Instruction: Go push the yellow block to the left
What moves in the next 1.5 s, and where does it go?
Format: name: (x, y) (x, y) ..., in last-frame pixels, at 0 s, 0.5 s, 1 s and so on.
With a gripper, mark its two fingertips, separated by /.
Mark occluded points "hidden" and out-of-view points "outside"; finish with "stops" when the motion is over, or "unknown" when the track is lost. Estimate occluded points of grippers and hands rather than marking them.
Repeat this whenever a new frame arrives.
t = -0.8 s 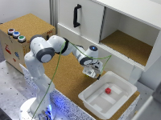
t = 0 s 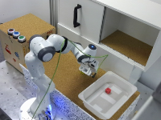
yellow block: (82, 71) (78, 69) (75, 67) (72, 66)
gripper: (87, 70)/(87, 70) (83, 67)/(83, 67) (79, 65)/(79, 65) (76, 63)/(76, 63)

